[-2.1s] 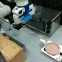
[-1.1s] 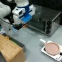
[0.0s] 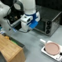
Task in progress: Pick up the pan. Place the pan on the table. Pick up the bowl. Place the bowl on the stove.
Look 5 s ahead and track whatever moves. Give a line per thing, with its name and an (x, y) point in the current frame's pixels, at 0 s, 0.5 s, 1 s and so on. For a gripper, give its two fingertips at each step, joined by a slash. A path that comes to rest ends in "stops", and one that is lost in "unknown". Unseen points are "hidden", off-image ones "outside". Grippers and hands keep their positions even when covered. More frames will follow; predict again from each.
robot gripper: (29, 31)/(36, 26) (32, 36)/(38, 30) (34, 38)/(41, 32) (37, 40)/(43, 34) (39, 42)/(45, 37) (40, 43)/(46, 38) (40, 45)/(46, 40) (41, 44)/(45, 41) (42, 43)/(44, 41) (43, 43)/(44, 41) (43, 42)/(44, 41)

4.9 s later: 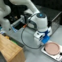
pink pan with white handle: (51, 48) (51, 47) (47, 44) (42, 40) (36, 38) (33, 38) (33, 40) (32, 42) (33, 43) (32, 44) (32, 44)
robot gripper: (43, 43)/(44, 41) (42, 41)/(43, 40) (38, 38)/(40, 37) (33, 36)/(35, 34) (28, 34)/(29, 32) (26, 34)/(27, 33) (25, 36)/(27, 35) (25, 38)/(27, 37) (26, 39)/(27, 38) (24, 40)/(29, 36) (23, 38)/(29, 34)

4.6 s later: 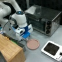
robot gripper: (24, 40)/(29, 36) (22, 38)/(29, 34) (21, 36)/(28, 31) (21, 33)/(28, 28) (22, 31)/(29, 26) (24, 32)/(31, 26) (25, 35)/(32, 29) (27, 45)/(34, 38) (30, 57)/(37, 48) outside outside

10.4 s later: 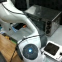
light teal bowl: (46, 61) (53, 58) (60, 52) hidden (56, 46) (55, 46) (53, 46) (52, 46) stops
orange toy carrot: hidden (52, 57) (60, 50) hidden (57, 45) (56, 45) (54, 45) (53, 45) stops
robot gripper: outside outside (53, 57)/(53, 56) (55, 53)/(56, 53) (51, 51)/(52, 51) (49, 50)/(50, 49) (48, 50)/(48, 49) (47, 49)/(47, 48) (45, 50)/(48, 47) (43, 51)/(50, 45) (42, 48)/(48, 42)

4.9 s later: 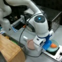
robot gripper: (43, 49)/(49, 43) (38, 45)/(44, 39) (33, 41)/(40, 35) (29, 39)/(36, 33) (26, 37)/(33, 32) (22, 36)/(29, 31) (20, 36)/(26, 32) (21, 38)/(28, 33) (22, 39)/(28, 35) (23, 40)/(29, 35) (23, 40)/(29, 36)

